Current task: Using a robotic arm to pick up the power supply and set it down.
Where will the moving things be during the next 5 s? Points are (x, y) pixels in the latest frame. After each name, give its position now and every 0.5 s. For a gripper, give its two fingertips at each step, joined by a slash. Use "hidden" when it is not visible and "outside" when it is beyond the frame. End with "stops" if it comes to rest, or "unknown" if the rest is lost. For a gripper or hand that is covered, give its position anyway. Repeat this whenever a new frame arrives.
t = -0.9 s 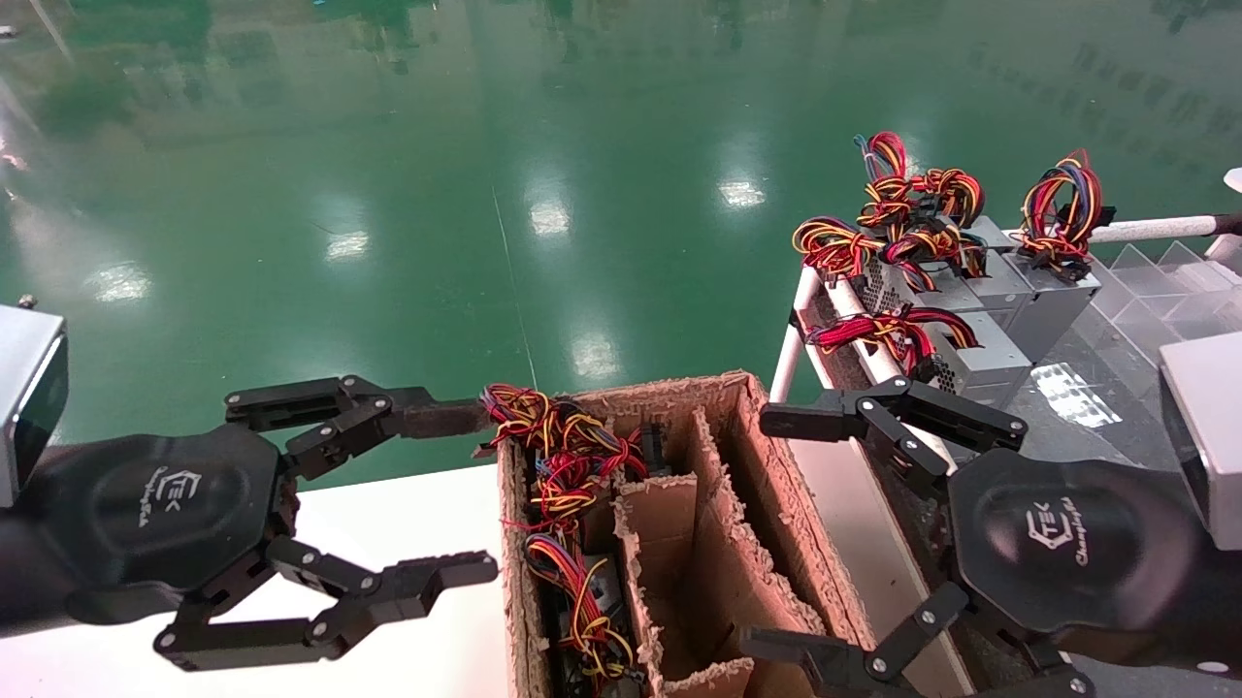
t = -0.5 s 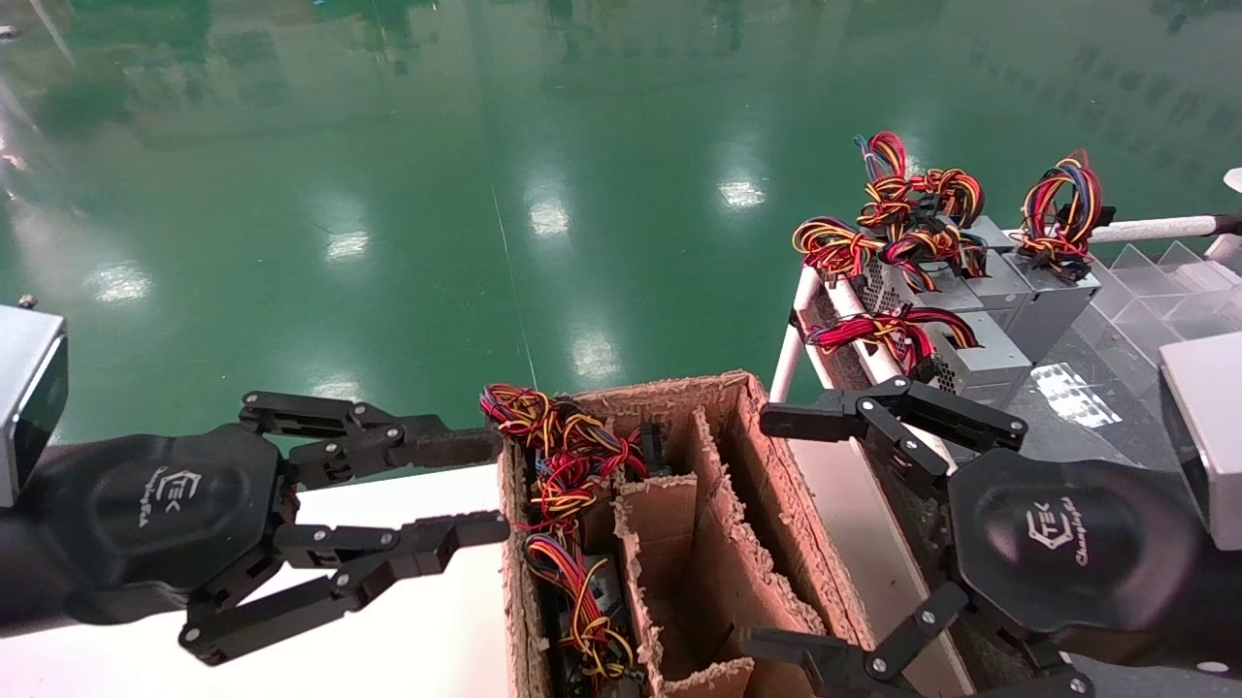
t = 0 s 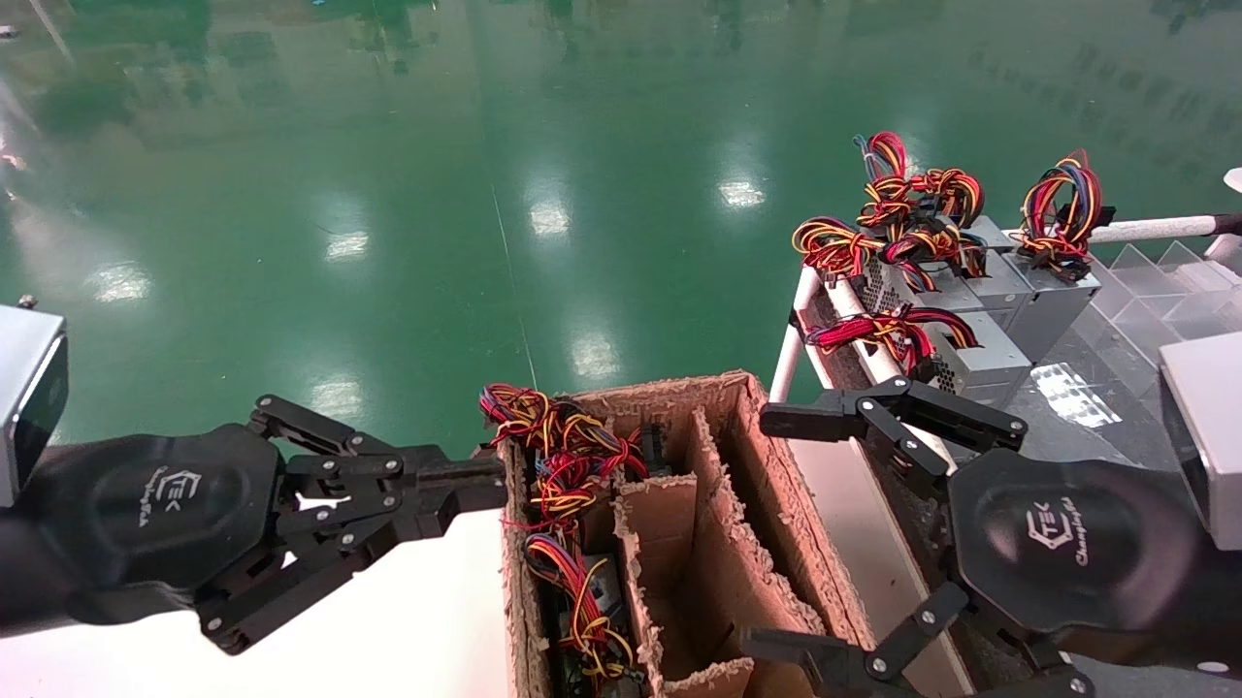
gray power supply with colored cables: (590, 646) (590, 646) (590, 646) (590, 646) (590, 646) (590, 646) (590, 646) (590, 644) (596, 641) (626, 567) (669, 447)
robot's left gripper: (485, 430)/(484, 399) (486, 419)/(485, 409) (485, 432)/(484, 397) (473, 473)/(472, 363) (452, 509)/(453, 339) (444, 521)/(446, 333) stops
robot's right gripper: (754, 644)/(760, 472) (754, 644)/(760, 472) (753, 642)/(760, 473) (706, 634)/(724, 513) (605, 663)/(630, 565) (549, 656)/(576, 570) (557, 653)/(577, 588) (564, 625)/(573, 597) (566, 599)/(569, 591) (586, 513)/(587, 507) (685, 343)/(688, 337)

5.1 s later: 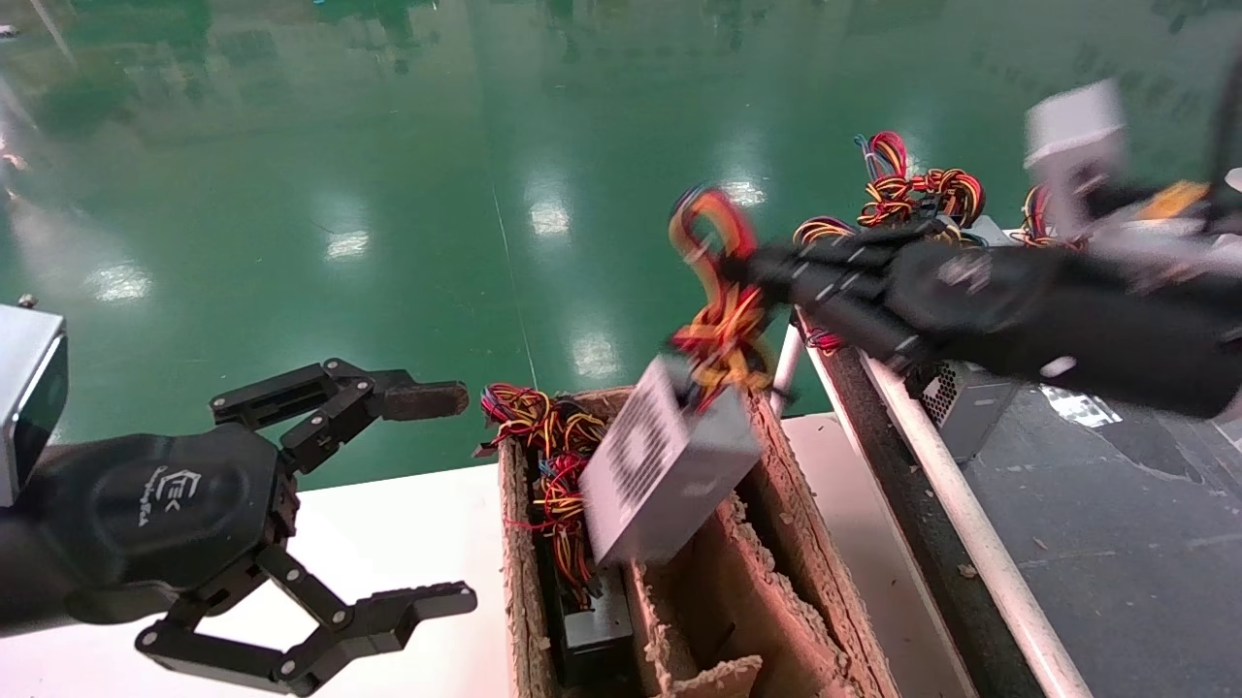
gray power supply with colored cables: (677, 423) (836, 411) (995, 399) (1114, 419) (1093, 390) (1063, 341) (1053, 344) (1043, 347) stops
robot's right gripper: (718, 306)/(720, 301) (917, 214)/(919, 209) (1088, 239)/(1091, 236) (1171, 285)/(1175, 281) (1154, 276)/(1158, 273) (1097, 254)/(1101, 251) (1048, 249)/(1052, 246) (1037, 240)/(1041, 237) (1033, 247)/(1038, 244) (1038, 249)/(1054, 239) (1037, 238)/(1080, 209)

